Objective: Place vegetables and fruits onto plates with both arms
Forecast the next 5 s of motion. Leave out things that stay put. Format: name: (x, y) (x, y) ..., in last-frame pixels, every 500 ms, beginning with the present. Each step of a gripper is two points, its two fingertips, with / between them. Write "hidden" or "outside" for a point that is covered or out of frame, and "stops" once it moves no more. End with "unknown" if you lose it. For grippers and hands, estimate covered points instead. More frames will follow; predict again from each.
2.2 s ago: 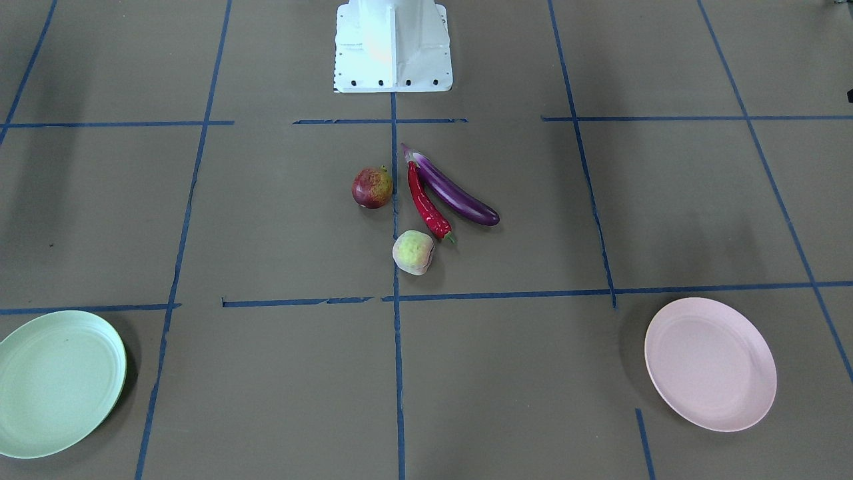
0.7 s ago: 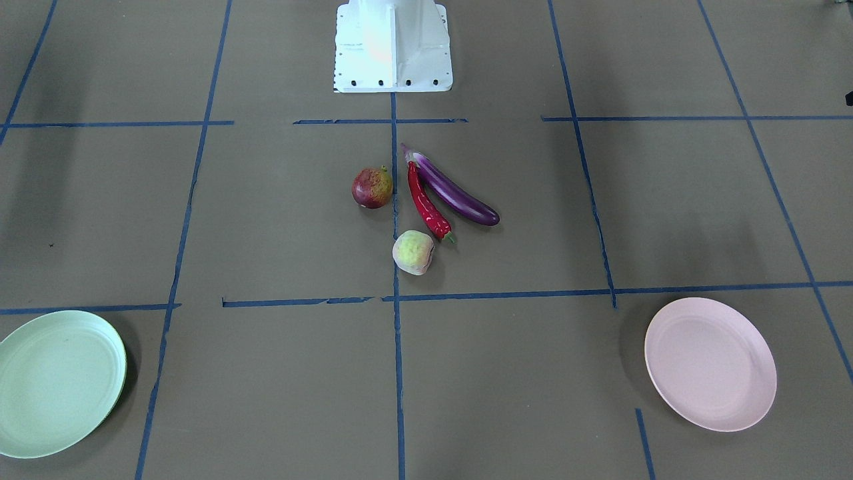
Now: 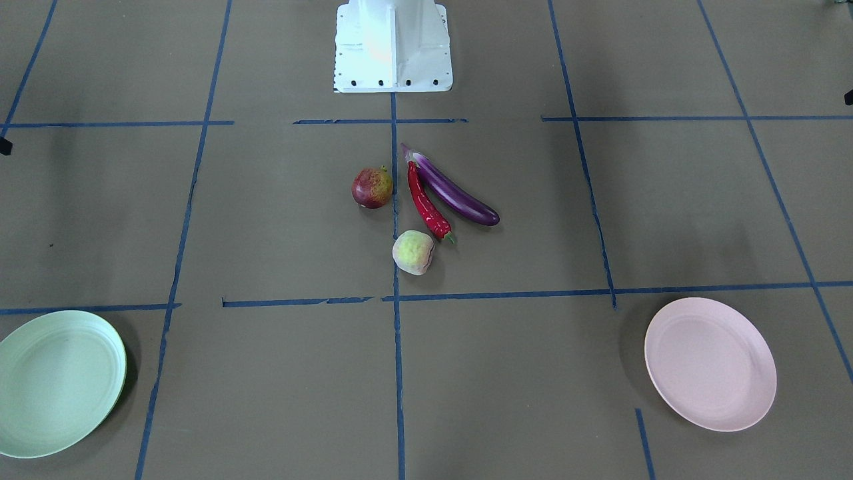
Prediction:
red-green pomegranate: (372, 188) (372, 188) (372, 188) (372, 188) (372, 188) (372, 188) (315, 218) (238, 257) (161, 297) (98, 334) (37, 371)
robot's left gripper: outside/(847, 102) outside/(847, 102) outside/(843, 103) outside/(843, 103) outside/(842, 104) outside/(815, 122) (800, 147)/(758, 139) (697, 157)/(659, 153) (563, 159)/(526, 166) (503, 166)/(469, 184) (492, 177)/(460, 199)
robot's right gripper: (13, 153)/outside (178, 182)/(131, 184) (328, 176)/(282, 170) (369, 192)/(325, 180) (384, 195)/(341, 182) (389, 192)/(347, 180) (384, 193)/(350, 182) (330, 215)/(294, 204) (204, 287)/(158, 282) (87, 367)/(37, 364) (33, 386)/outside

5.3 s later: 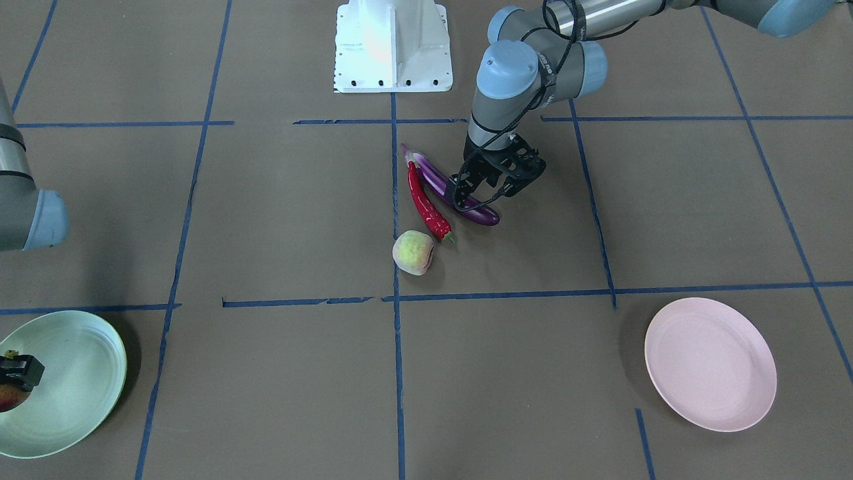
red-green pomegranate: (7, 389) (11, 408) (14, 421) (14, 418) (13, 416) (14, 414) (20, 412) stops
pale green-pink peach: (413, 252) (413, 252) (413, 252) (413, 252) (413, 252) (413, 252) (413, 252) (413, 252) (413, 253) (410, 257) (367, 294)
purple eggplant: (453, 192) (455, 192) (475, 201) (553, 239) (630, 276) (690, 310) (711, 335) stops
robot's left gripper: (488, 187)/(457, 209) (487, 195)/(458, 216) (486, 212)/(471, 223) (552, 250)/(536, 258) (689, 317)/(670, 324) (745, 364)/(726, 371) (766, 364)/(729, 376) (775, 365)/(725, 381) (762, 366)/(713, 385) (669, 336)/(629, 359) (552, 277)/(517, 301)
robot's right gripper: (29, 386)/outside (26, 381)/outside (28, 321)/outside (179, 255)/(132, 253) (288, 217)/(245, 212) (362, 202)/(317, 190) (408, 240)/(363, 222) (435, 257)/(392, 237) (432, 256)/(390, 236) (427, 261)/(391, 244) (396, 296)/(364, 280)

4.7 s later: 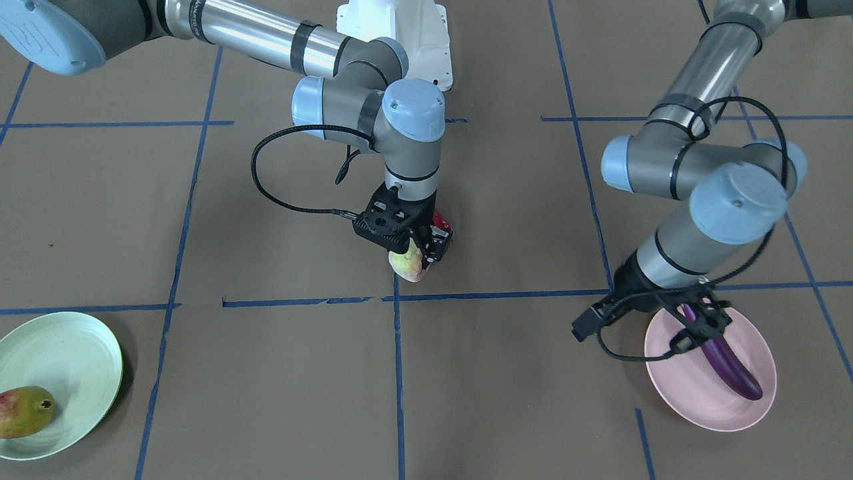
red-green pomegranate: (24, 412) (21, 412) (21, 412) (17, 413) (11, 415) (7, 416) (14, 414) (19, 413) (22, 415) stops
pale green-pink peach: (409, 259) (332, 313) (160, 377) (109, 376) (64, 372) (21, 368) stops
red chili pepper: (426, 207) (426, 207) (426, 207) (426, 206) (426, 206) (429, 207) (506, 242) (575, 277) (623, 310) (671, 343) (702, 364)
robot's left gripper: (620, 315)/(582, 338) (522, 261)/(488, 284) (483, 236)/(449, 258) (465, 222)/(431, 243) (451, 211)/(416, 230) (442, 221)/(427, 230) (507, 258)/(493, 266) (662, 321)/(647, 330) (735, 369)/(717, 382) (749, 356)/(712, 380) (823, 302)/(778, 306)
robot's right gripper: (424, 267)/(393, 252) (361, 319)/(327, 303) (189, 381)/(146, 369) (70, 383)/(23, 375) (51, 379)/(5, 372) (60, 374)/outside (79, 297)/(20, 295) (62, 232)/(8, 231) (56, 222)/(1, 221) (42, 217)/outside outside

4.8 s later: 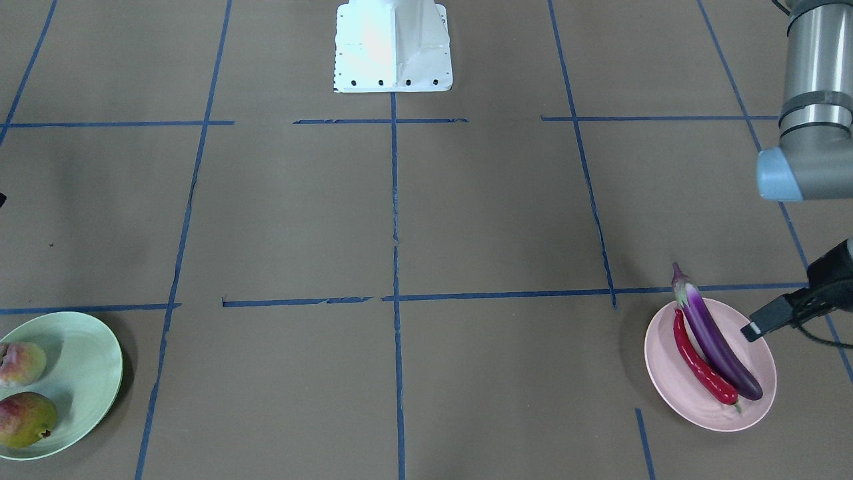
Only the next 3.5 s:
robot's left gripper: (789, 323)/(748, 335) outside/(809, 258) outside outside outside outside stops

